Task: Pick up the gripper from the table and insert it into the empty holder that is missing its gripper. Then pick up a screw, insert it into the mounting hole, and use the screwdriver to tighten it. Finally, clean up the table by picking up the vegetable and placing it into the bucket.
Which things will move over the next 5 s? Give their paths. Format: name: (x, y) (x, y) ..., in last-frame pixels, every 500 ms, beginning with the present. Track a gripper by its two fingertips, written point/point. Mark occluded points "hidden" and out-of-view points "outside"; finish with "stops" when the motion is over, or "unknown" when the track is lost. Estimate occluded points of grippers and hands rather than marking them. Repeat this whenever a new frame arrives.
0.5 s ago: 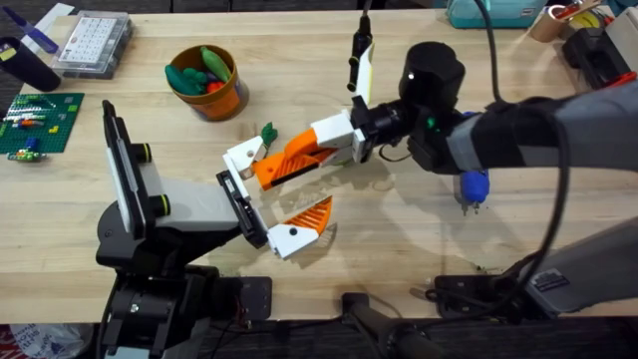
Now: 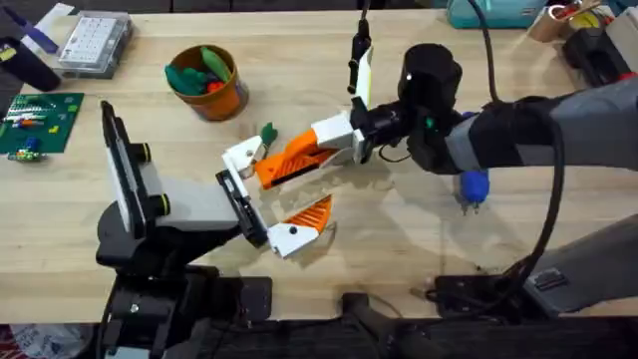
orange gripper finger: (283, 170) (280, 166) (277, 162) (273, 160) stops
right gripper: (284, 156)/(294, 169) (280, 153)/(291, 166) (276, 150)/(287, 163) (271, 147)/(282, 160) (262, 141)/(275, 155) (259, 139)/(273, 153) (257, 139)/(278, 153) (267, 144)/(283, 157) stops

